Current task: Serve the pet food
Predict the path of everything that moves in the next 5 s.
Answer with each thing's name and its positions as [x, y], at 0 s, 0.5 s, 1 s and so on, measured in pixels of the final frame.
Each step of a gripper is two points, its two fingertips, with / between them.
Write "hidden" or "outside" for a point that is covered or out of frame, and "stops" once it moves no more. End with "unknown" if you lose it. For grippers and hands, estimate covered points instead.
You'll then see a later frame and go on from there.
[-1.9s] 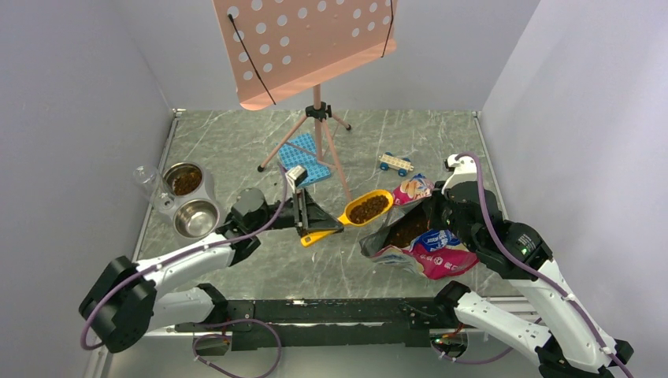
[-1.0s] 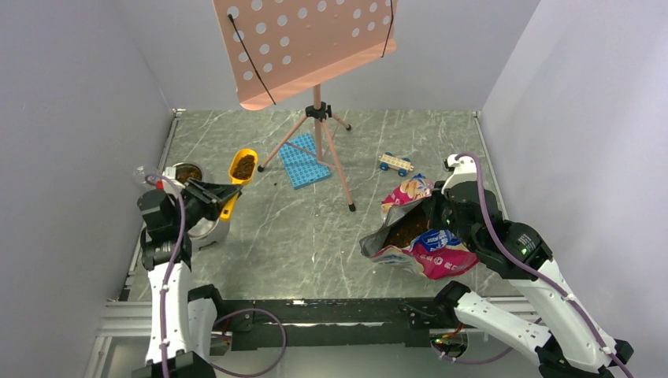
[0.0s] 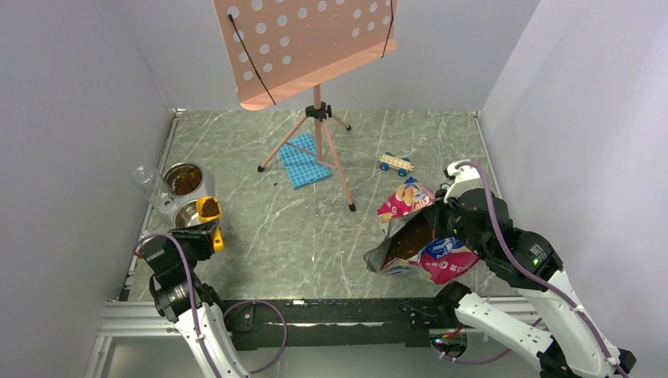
yellow scoop: [211, 217] [203, 224] [197, 227] [223, 228] [270, 228] [317, 229] [341, 228] [357, 228] [374, 228] [385, 231] [394, 234]
robot's left gripper: [217, 226]/[216, 220] [208, 231]/[207, 225] [198, 234]/[198, 226] [193, 229]/[194, 222] [225, 223]/[228, 215] [298, 241]/[303, 237] [343, 244]/[349, 242] [331, 250]/[337, 248] [367, 234]/[374, 232] [377, 240]/[385, 239] [393, 244]/[399, 242]
robot's right gripper: [425, 211]/[425, 211] [426, 211]/[426, 211] [427, 211]/[427, 211] [426, 211]/[427, 211] [424, 210]/[424, 210] [409, 196]/[409, 196] [410, 195]/[410, 195] [409, 196]/[409, 196] [405, 199]/[406, 199] [402, 205]/[402, 205] [403, 209]/[403, 209]

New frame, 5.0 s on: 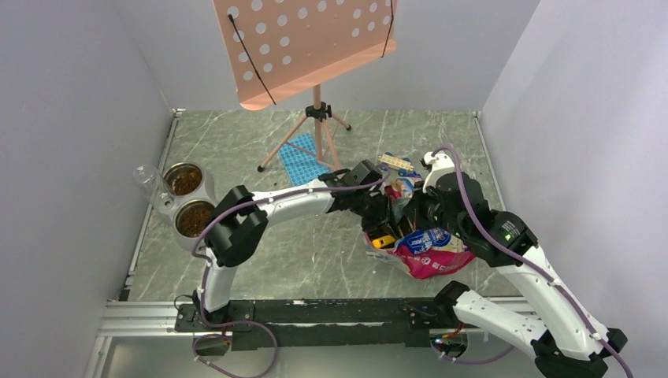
yellow scoop: [395, 234] [396, 231] [392, 229] [390, 228] [385, 230] [379, 233] [377, 234] [376, 231] [377, 228] [378, 228] [365, 223]
robot's left gripper: [395, 245]/[401, 243] [393, 242]/[395, 239] [373, 247]/[375, 245] [372, 242]/[376, 239] [369, 242]/[373, 238] [367, 239]/[372, 236] [363, 244]/[367, 241] [359, 243]/[361, 240] [360, 241]/[362, 239] [363, 242]/[364, 239] [353, 239]/[353, 237]
robot's right gripper: [403, 209]/[403, 209] [407, 211]/[407, 211] [413, 206]/[413, 206] [413, 206]/[413, 206] [413, 206]/[413, 206] [413, 206]/[413, 206] [412, 206]/[412, 206] [414, 204]/[415, 204] stops

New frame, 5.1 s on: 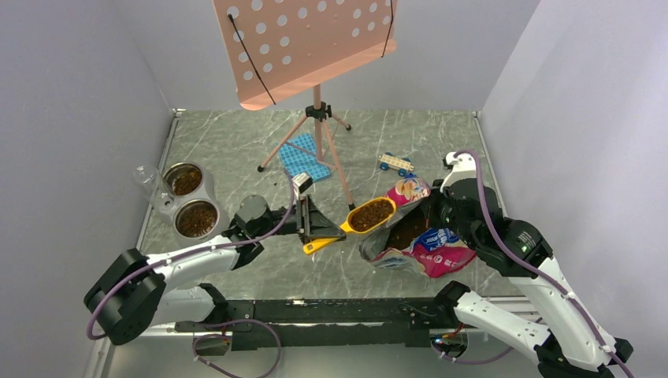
yellow scoop: [359, 221] [309, 209] [258, 196] [230, 202] [218, 218] [211, 222] [210, 226] [210, 230] [209, 230] [206, 226] [202, 220]
robot's left gripper: [345, 236]/[345, 234] [303, 202]/[303, 200] [252, 201]/[252, 197] [235, 215]/[234, 210] [225, 226]/[223, 221] [219, 228]/[217, 222] [217, 232]/[213, 226] [217, 235]/[213, 229] [216, 233]/[212, 227] [214, 228]/[210, 221] [206, 219]/[203, 212]

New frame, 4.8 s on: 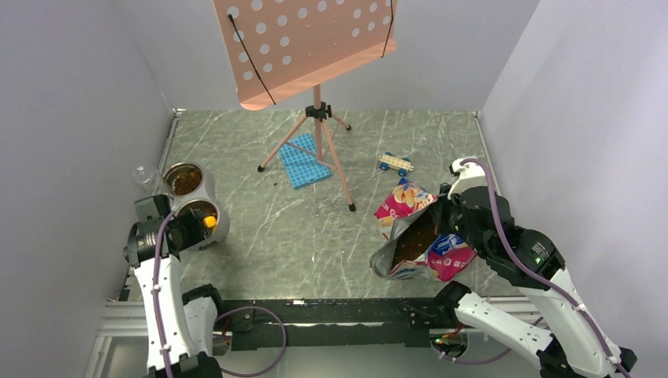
yellow scoop: [202, 221] [201, 218] [211, 215] [264, 214] [264, 213] [257, 216] [244, 221] [252, 219] stops
pink pet food bag: [422, 236] [422, 236] [422, 236] [422, 236] [422, 236] [419, 235] [413, 233] [413, 233] [412, 236] [380, 243] [328, 253]
pink music stand: [310, 69] [310, 69] [310, 69] [310, 69] [310, 69] [310, 69] [310, 69] [310, 69] [310, 69] [304, 66] [291, 61]
robot's left gripper: [211, 224]/[208, 217] [205, 221]/[202, 215] [208, 212]/[208, 204] [283, 234]/[287, 230] [261, 220]/[266, 216] [243, 233]/[261, 220] [318, 233]/[340, 238] [365, 222]/[389, 232] [371, 220]/[392, 227] [339, 217]/[339, 217] [279, 230]/[279, 230]
robot's right gripper: [431, 206]/[431, 206] [432, 207]/[432, 207] [432, 207]/[432, 207] [431, 205]/[431, 205] [431, 206]/[432, 206] [426, 204]/[426, 204] [410, 201]/[410, 201] [410, 206]/[410, 206] [409, 211]/[409, 211] [375, 213]/[376, 212] [332, 237]/[355, 211]

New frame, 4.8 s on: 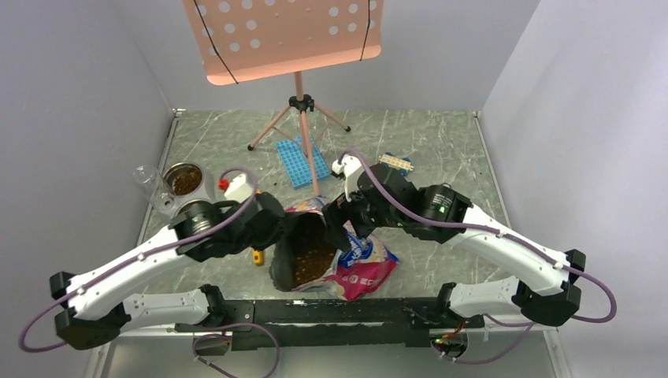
pink pet food bag: [330, 253] [324, 253] [325, 254] [328, 247] [333, 239] [339, 229] [340, 224] stops
robot's left gripper: [284, 230]/[284, 230] [284, 230]/[284, 230] [286, 228]/[286, 228] [289, 223]/[289, 223] [292, 208]/[302, 203] [274, 185]/[303, 193] [279, 165]/[301, 179] [300, 172]/[308, 177] [302, 175]/[302, 175] [300, 175]/[300, 175] [302, 185]/[313, 185]
robot's right gripper: [327, 236]/[351, 214] [354, 259]/[366, 230] [324, 275]/[337, 247] [323, 258]/[348, 234] [367, 211]/[367, 211] [367, 204]/[367, 204] [366, 203]/[366, 203] [372, 199]/[372, 198] [357, 216]/[380, 202] [348, 218]/[362, 211] [358, 226]/[358, 226]

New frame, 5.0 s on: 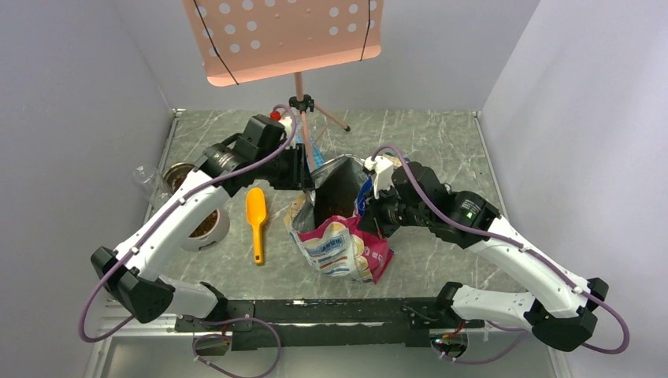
pink pet food bag: [341, 220] [334, 214] [327, 212] [319, 209] [317, 213] [316, 216] [317, 216] [319, 217] [320, 219] [319, 221] [318, 224]
robot's left gripper: [304, 186]/[314, 186] [282, 177]/[282, 177] [266, 185]/[266, 185] [266, 184]/[266, 184] [241, 196]/[259, 184] [263, 225]/[272, 190] [273, 204]/[272, 166] [281, 201]/[281, 176] [276, 195]/[276, 194] [271, 197]/[271, 197] [267, 206]/[269, 192]
robot's right gripper: [358, 226]/[358, 226] [391, 207]/[391, 207] [375, 220]/[395, 200] [352, 206]/[362, 192] [369, 203]/[370, 202] [369, 206]/[369, 206] [370, 207]/[371, 207] [373, 206]/[373, 206] [358, 212]/[377, 180] [336, 211]/[345, 190] [364, 209]/[364, 209]

